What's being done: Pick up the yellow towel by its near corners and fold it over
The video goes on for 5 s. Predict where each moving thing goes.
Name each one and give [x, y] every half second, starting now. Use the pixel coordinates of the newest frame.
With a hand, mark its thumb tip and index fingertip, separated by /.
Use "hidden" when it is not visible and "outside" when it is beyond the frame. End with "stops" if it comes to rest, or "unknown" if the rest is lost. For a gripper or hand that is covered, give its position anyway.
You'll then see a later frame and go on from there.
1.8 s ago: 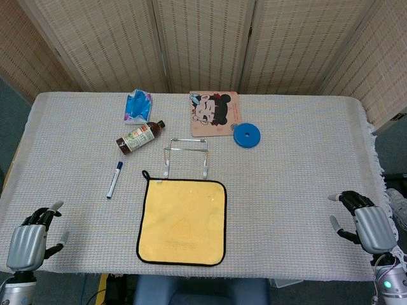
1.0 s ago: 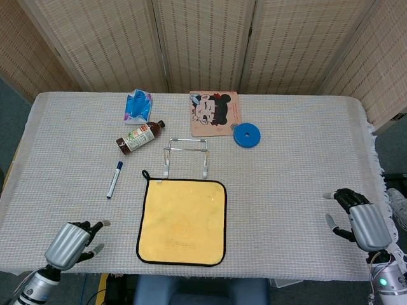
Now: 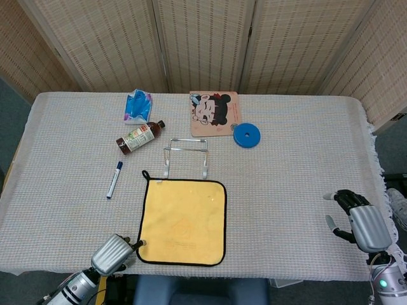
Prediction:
yellow towel with dark backing: [182, 222] [182, 221] [183, 221] [184, 220] [184, 220] [184, 220] [184, 220] [184, 220] [183, 220] [182, 219] [185, 204]
left robot hand: [134, 261]/[145, 243] [139, 260]/[150, 242] [144, 256]/[154, 241] [147, 252]/[155, 239] [149, 251]/[155, 239] [149, 253]/[156, 240] [149, 254]/[156, 241] [149, 255]/[155, 241] [148, 255]/[154, 242] [147, 252]/[151, 240] [149, 217]/[153, 202]
right robot hand: [328, 217]/[324, 197] [330, 217]/[328, 197] [332, 217]/[330, 198] [332, 217]/[330, 198] [313, 223]/[308, 204] [271, 238]/[261, 222] [233, 256]/[220, 243] [222, 262]/[209, 251] [218, 261]/[205, 252] [212, 255]/[202, 247] [220, 219]/[212, 208]

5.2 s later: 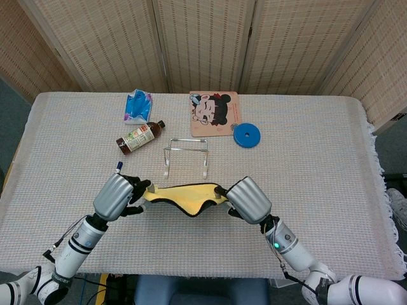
yellow towel with dark backing: [186, 198] [189, 173] [188, 158] [182, 148] [179, 146] [181, 146] [180, 158] stops
left robot hand: [149, 203]/[153, 187] [155, 165]/[155, 149] [155, 142]/[151, 126] [148, 127]/[145, 113] [146, 122]/[142, 108] [150, 123]/[146, 107] [154, 131]/[145, 95] [134, 138]/[121, 97] [101, 161]/[86, 121] [74, 197]/[58, 158] [68, 224]/[53, 185]
right robot hand: [223, 205]/[217, 193] [226, 171]/[223, 159] [226, 150]/[224, 139] [224, 138]/[223, 126] [218, 133]/[215, 122] [220, 130]/[217, 119] [223, 133]/[214, 103] [236, 143]/[226, 109] [268, 168]/[260, 133] [308, 191]/[306, 155] [332, 209]/[336, 173]

